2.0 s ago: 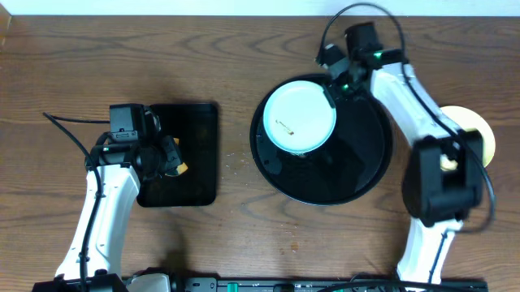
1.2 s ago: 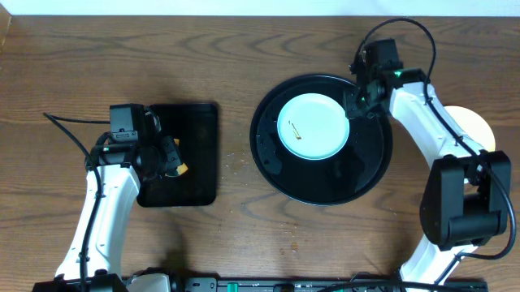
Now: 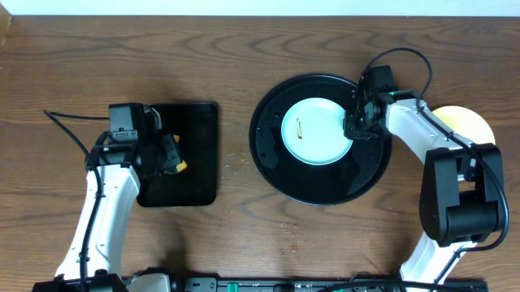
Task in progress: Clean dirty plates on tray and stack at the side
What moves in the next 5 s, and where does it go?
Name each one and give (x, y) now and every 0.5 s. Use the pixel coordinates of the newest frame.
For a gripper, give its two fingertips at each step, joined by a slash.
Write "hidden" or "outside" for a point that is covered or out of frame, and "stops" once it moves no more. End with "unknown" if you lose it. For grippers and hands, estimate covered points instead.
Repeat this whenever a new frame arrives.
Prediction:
robot's left gripper: (170, 154)/(172, 154) (156, 152)/(173, 147) (154, 146)/(178, 139) (168, 148)/(194, 144) (159, 156)/(180, 153) (155, 147)/(181, 141) (161, 148)/(183, 142) (156, 157)/(183, 150) (168, 170)/(185, 165) (159, 154)/(185, 148) (159, 155)/(184, 149)

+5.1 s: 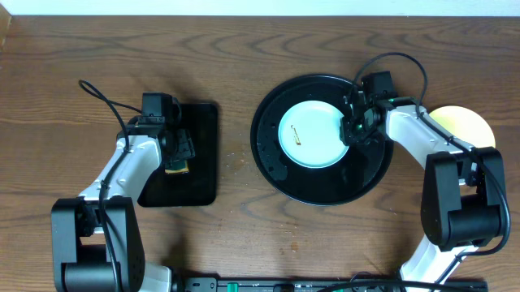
yellow and green sponge: (177, 158) (177, 158) (177, 158) (176, 158) (163, 133) (161, 130) (171, 123) (249, 104) (284, 115) (291, 116) (295, 116)
robot's left gripper: (159, 155)/(184, 148) (159, 154)/(184, 148) (161, 159)/(186, 153) (173, 157)/(174, 156) (157, 132)/(159, 132) (158, 136)/(160, 136) (166, 122)/(168, 121) (250, 97)/(251, 97) (285, 113)/(286, 114) stops
robot's right gripper: (340, 136)/(351, 136) (339, 130)/(346, 129) (340, 130)/(346, 130) (340, 130)/(345, 130) (330, 132)/(355, 129) (330, 132)/(355, 129) (337, 132)/(348, 130) (343, 131)/(343, 131) stops

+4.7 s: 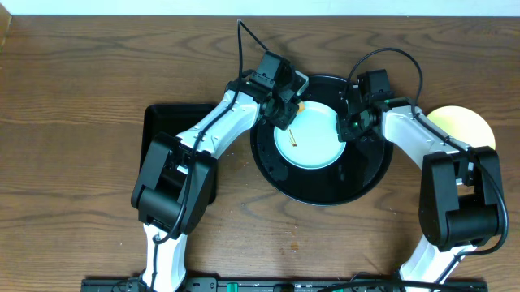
yellow and green sponge: (292, 114) (297, 118) (298, 121) (298, 125) (297, 130) (298, 136) (302, 143) (303, 134) (275, 89) (221, 126) (168, 163)
robot's left gripper: (287, 111)/(289, 112) (293, 114)/(294, 115) (292, 120)/(293, 121) (289, 124)/(291, 125) (290, 130)/(291, 131) (295, 136)/(296, 137) (299, 144)/(300, 145) (307, 141)/(308, 141) (267, 85)/(268, 85) (175, 140)/(177, 140) (156, 166)/(179, 160)
robot's right gripper: (342, 130)/(342, 130) (342, 130)/(342, 130) (342, 130)/(342, 130) (342, 130)/(342, 130) (342, 130)/(342, 130) (342, 130)/(342, 130) (342, 130)/(342, 130) (342, 130)/(342, 130) (338, 131)/(347, 130) (332, 132)/(351, 130) (332, 132)/(351, 130)

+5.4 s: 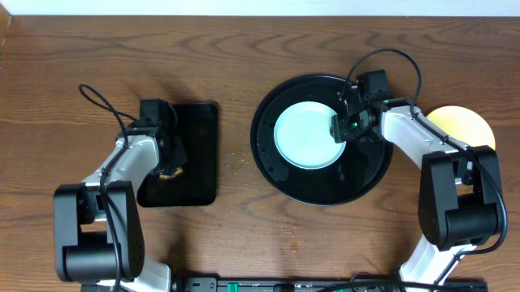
pale green plate: (310, 135) (310, 135) (310, 135) (310, 135) (310, 135) (310, 135) (309, 136) (309, 136) (311, 134) (323, 120) (323, 100)
yellow and green sponge: (170, 164) (170, 163) (171, 161) (170, 157) (166, 146) (197, 88) (241, 96) (284, 103) (277, 109) (165, 131) (169, 153)
robot's left gripper: (162, 163)/(172, 161) (155, 158)/(178, 152) (153, 157)/(181, 148) (168, 164)/(172, 163) (164, 156)/(167, 155) (203, 99)/(205, 99) (311, 117)/(313, 117) (310, 118)/(312, 118) (276, 107)/(278, 107) (153, 141)/(155, 140) (168, 158)/(170, 157)
robot's right gripper: (332, 132)/(351, 130) (332, 132)/(351, 130) (332, 132)/(351, 130) (332, 132)/(351, 130) (331, 132)/(351, 130) (331, 132)/(351, 130) (334, 132)/(348, 131) (337, 132)/(345, 131) (340, 131)/(340, 131) (361, 105)/(361, 105) (339, 83)/(339, 83)

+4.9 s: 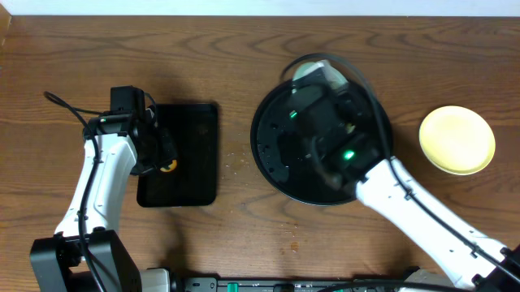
pale green plate: (323, 101) (323, 99) (319, 112) (313, 123) (311, 122) (308, 124) (307, 123) (308, 124) (333, 120) (362, 116) (426, 114)
yellow and green sponge: (167, 155) (175, 148) (201, 136) (278, 114) (299, 116) (286, 114) (290, 114) (279, 117) (233, 133) (184, 150) (171, 159)
robot's left gripper: (165, 160)/(167, 159) (174, 155)/(176, 154) (199, 139)/(200, 138) (293, 122)/(294, 122) (303, 121)/(305, 121) (286, 125)/(287, 124) (296, 123)/(298, 122) (279, 122)/(281, 122) (257, 131)/(258, 130) (177, 154)/(179, 153) (166, 167)/(170, 165)
robot's right gripper: (346, 85)/(346, 85) (343, 83)/(343, 83) (338, 99)/(338, 99) (341, 103)/(341, 103) (339, 104)/(339, 104) (336, 103)/(336, 103) (336, 102)/(336, 102) (337, 103)/(337, 103) (358, 102)/(358, 102) (392, 102)/(392, 102) (491, 116)/(491, 116)

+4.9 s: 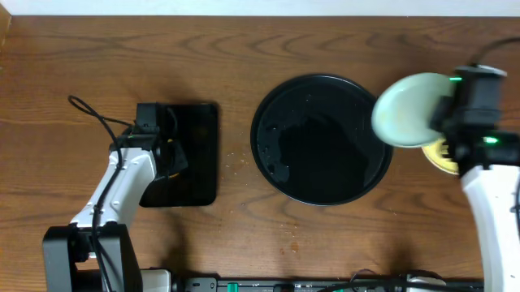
pale green plate: (415, 109) (469, 131) (461, 138) (457, 139) stops
yellow and green sponge: (171, 159) (171, 159) (174, 170) stops
robot's left gripper: (166, 166)/(170, 165) (165, 167)/(169, 165) (152, 171)/(182, 160) stops
robot's right gripper: (463, 110)/(463, 110) outside (494, 130)/(512, 147) (386, 114)/(419, 126) (357, 119)/(391, 125) (357, 119)/(390, 125) (346, 119)/(386, 107) (385, 151)/(441, 133) (373, 163)/(422, 149) (375, 169)/(421, 163) (376, 168)/(422, 164)

